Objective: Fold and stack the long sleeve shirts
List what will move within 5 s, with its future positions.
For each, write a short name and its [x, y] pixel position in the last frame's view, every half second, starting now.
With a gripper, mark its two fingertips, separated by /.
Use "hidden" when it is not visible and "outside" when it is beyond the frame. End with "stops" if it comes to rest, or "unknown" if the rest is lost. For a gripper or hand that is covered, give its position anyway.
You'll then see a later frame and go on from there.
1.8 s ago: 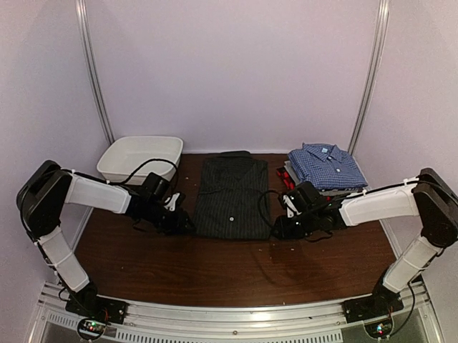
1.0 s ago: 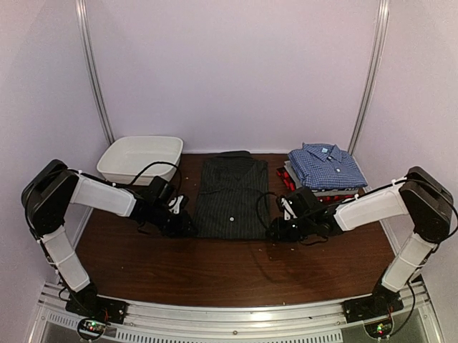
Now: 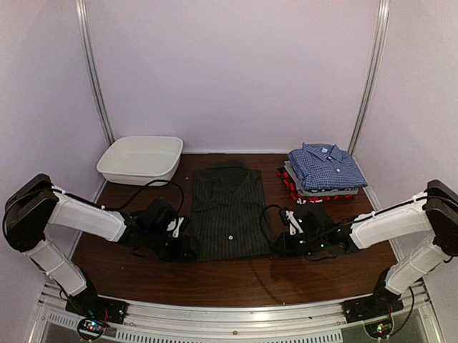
dark pinstriped shirt: [229, 213] [230, 228] [235, 213] [233, 207] [233, 243] [233, 239] [232, 237] [232, 237] [232, 237] [232, 236] [235, 234]
left gripper: [197, 256]/[195, 259] [191, 268]/[189, 271] [194, 201]/[192, 204] [203, 195]/[201, 198] [199, 220]/[198, 223] [197, 207]/[194, 211] [196, 202]/[191, 206] [202, 209]/[197, 213] [203, 209]/[199, 212] stops
right gripper: [270, 248]/[273, 252] [274, 261]/[277, 264] [272, 185]/[274, 189] [259, 193]/[262, 196] [270, 218]/[272, 222] [270, 207]/[273, 212] [260, 203]/[264, 210] [246, 211]/[251, 216] [257, 206]/[261, 212] [261, 209]/[264, 213] [264, 201]/[266, 205]

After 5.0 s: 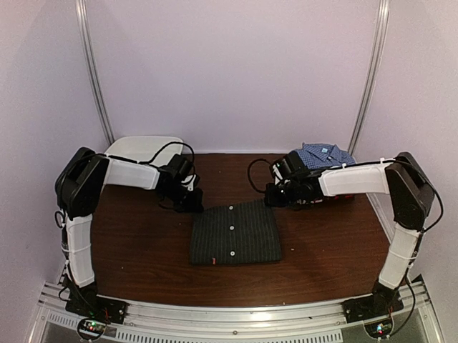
dark pinstriped shirt: [235, 234] [238, 235] [238, 235] [238, 235] [238, 235] [238, 235] [235, 235] [217, 233] [203, 232] [195, 229] [187, 226]
left gripper: [204, 209]/[201, 212] [206, 207]/[203, 210] [203, 194]/[198, 198] [198, 222]/[194, 227] [201, 233]/[196, 239] [206, 236]/[202, 240] [201, 235]/[199, 239] [183, 228]/[181, 231] [170, 223]/[168, 227] [172, 214]/[169, 218] [173, 204]/[171, 208]
right gripper: [264, 201]/[266, 204] [268, 208]/[271, 211] [270, 196]/[274, 202] [259, 218]/[265, 226] [267, 235]/[271, 242] [270, 240]/[274, 245] [271, 239]/[274, 243] [251, 231]/[254, 236] [237, 239]/[240, 244] [224, 239]/[227, 243] [211, 239]/[213, 243]

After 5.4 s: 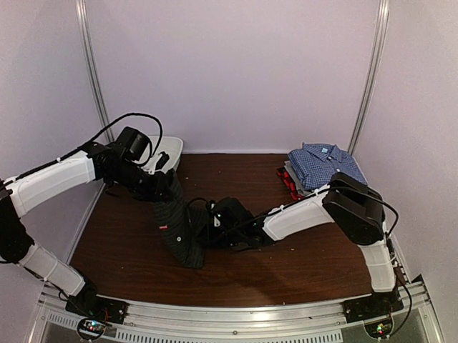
dark pinstriped shirt: [180, 223] [178, 223] [176, 222] [171, 207] [173, 204] [186, 202] [224, 233] [226, 235] [226, 235] [226, 235] [222, 236]
left gripper: [174, 196]/[172, 199] [170, 196]/[167, 200] [163, 197]/[161, 200] [164, 180]/[162, 184] [176, 180]/[174, 183] [202, 188]/[200, 192] [273, 208]/[266, 211] [222, 199]/[215, 204] [198, 219]/[192, 224] [197, 228]/[194, 231] [191, 227]/[188, 230]
right gripper: [198, 239]/[200, 243] [202, 242]/[204, 247] [197, 235]/[199, 239] [187, 231]/[190, 236] [194, 219]/[199, 225] [227, 184]/[233, 191] [275, 190]/[281, 198] [268, 219]/[273, 227] [261, 233]/[265, 241] [257, 236]/[260, 240] [257, 238]/[259, 242]

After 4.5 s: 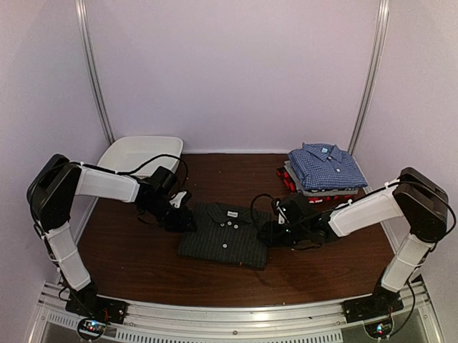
dark pinstriped shirt: [226, 235] [223, 235] [201, 245] [188, 251] stops
stack of folded blue, grey and red shirts: [323, 174] [323, 174] [323, 174] [323, 174] [323, 174] [323, 174] [323, 174] [323, 174] [323, 174] [321, 175] [305, 182]
left gripper: [198, 228]/[195, 231] [193, 227]/[190, 229] [169, 240]/[166, 243] [158, 236]/[155, 240] [162, 207]/[158, 213] [164, 184]/[159, 193] [168, 174]/[160, 184] [170, 176]/[161, 186] [171, 179]/[162, 191] [172, 183]/[162, 195] [173, 187]/[165, 198]
right gripper: [257, 236]/[260, 240] [258, 237]/[260, 242] [236, 246]/[239, 250] [225, 246]/[228, 252] [228, 235]/[232, 244] [251, 217]/[254, 228] [271, 199]/[274, 210] [277, 196]/[280, 205] [279, 197]/[282, 205] [278, 199]/[281, 206] [262, 206]/[265, 212]

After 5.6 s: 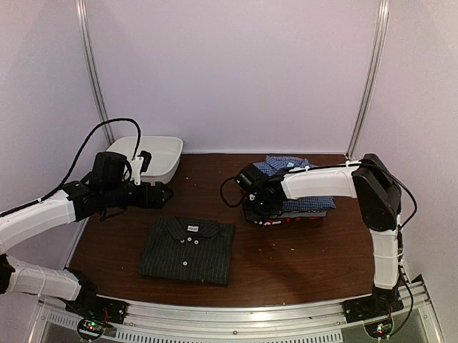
dark pinstriped shirt: [188, 251] [188, 251] [188, 251] [188, 251] [188, 251] [187, 246] [195, 219] [254, 176] [291, 173] [294, 178] [288, 183]
left gripper: [174, 191]/[167, 201] [163, 203]/[157, 211] [161, 222]/[157, 230] [162, 239]/[159, 246] [162, 243]/[160, 247] [162, 238]/[159, 242] [176, 202]/[174, 206] [231, 162]/[228, 165] [267, 163]/[265, 167] [269, 169]/[266, 172] [261, 180]/[257, 184]
right gripper: [244, 214]/[247, 219] [230, 212]/[233, 221] [221, 230]/[225, 238] [215, 248]/[219, 255] [215, 249]/[218, 254] [211, 241]/[214, 245] [217, 215]/[220, 219] [273, 163]/[276, 167] [310, 161]/[312, 165] [315, 168]/[318, 171] [321, 166]/[325, 172]

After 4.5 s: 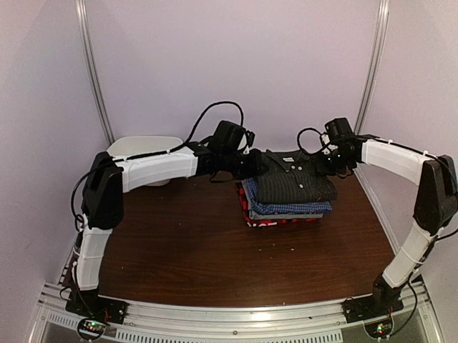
dark pinstriped shirt: [295, 177] [288, 183] [284, 184] [284, 184] [284, 184] [284, 184] [284, 182] [284, 180] [281, 169] [278, 157] [276, 150]
stack of folded blue, grey and red shirts: [283, 191] [283, 191] [283, 191] [283, 191] [283, 191] [283, 191] [283, 190] [283, 188] [279, 178] [277, 167] [276, 160]
left gripper: [269, 168]/[267, 171] [261, 179]/[258, 184] [253, 183]/[250, 187] [242, 167]/[237, 172] [234, 154]/[228, 160] [211, 158]/[205, 165] [204, 160]/[197, 167] [197, 161]/[189, 169] stops
right gripper: [315, 168]/[318, 171] [321, 165]/[326, 171] [311, 183]/[316, 190] [304, 197]/[308, 205] [291, 233]/[294, 242] [277, 241]/[282, 250] [271, 232]/[274, 241] [264, 224]/[267, 231] [260, 208]/[263, 215] [258, 192]/[261, 199] [256, 182]/[259, 189]

